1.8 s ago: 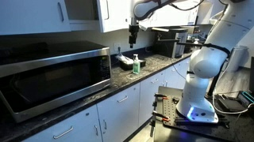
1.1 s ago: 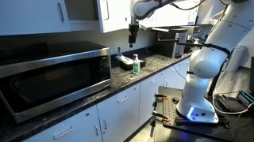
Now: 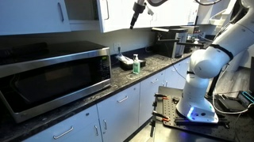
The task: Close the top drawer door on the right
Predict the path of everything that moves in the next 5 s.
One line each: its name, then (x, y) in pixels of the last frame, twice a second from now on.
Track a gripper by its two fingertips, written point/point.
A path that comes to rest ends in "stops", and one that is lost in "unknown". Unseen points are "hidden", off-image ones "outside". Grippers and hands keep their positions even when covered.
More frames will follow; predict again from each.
gripper: (133, 23)/(131, 28) (122, 24)/(122, 28) (117, 17)/(118, 24) (116, 13)/(115, 19) (116, 13)/(114, 19) (111, 11)/(107, 15) (110, 12)/(106, 14) (107, 13)/(107, 14) (103, 15)/(103, 15) (102, 14)/(102, 14) (97, 18)/(97, 18)

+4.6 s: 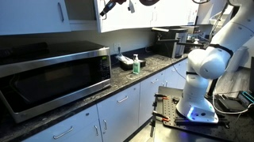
white cabinet door with metal handle: (113, 14) (109, 14) (106, 14) (103, 15) (101, 15) (100, 15) stops
gripper: (101, 14)/(101, 14) (96, 18)/(96, 18) (90, 19)/(90, 19) (82, 13)/(82, 13) (75, 10)/(75, 10) (72, 11)/(72, 11) (74, 13)/(74, 15) (74, 12)/(74, 17) (73, 12)/(72, 19) (88, 16)/(85, 22) (99, 22)/(95, 26)

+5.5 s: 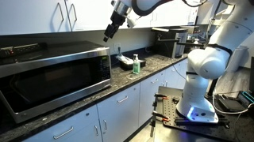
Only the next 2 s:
gripper: (110, 37)/(105, 41) (116, 47)/(111, 49) (120, 53)/(115, 55) (124, 62)/(119, 63) (128, 67)/(123, 69)

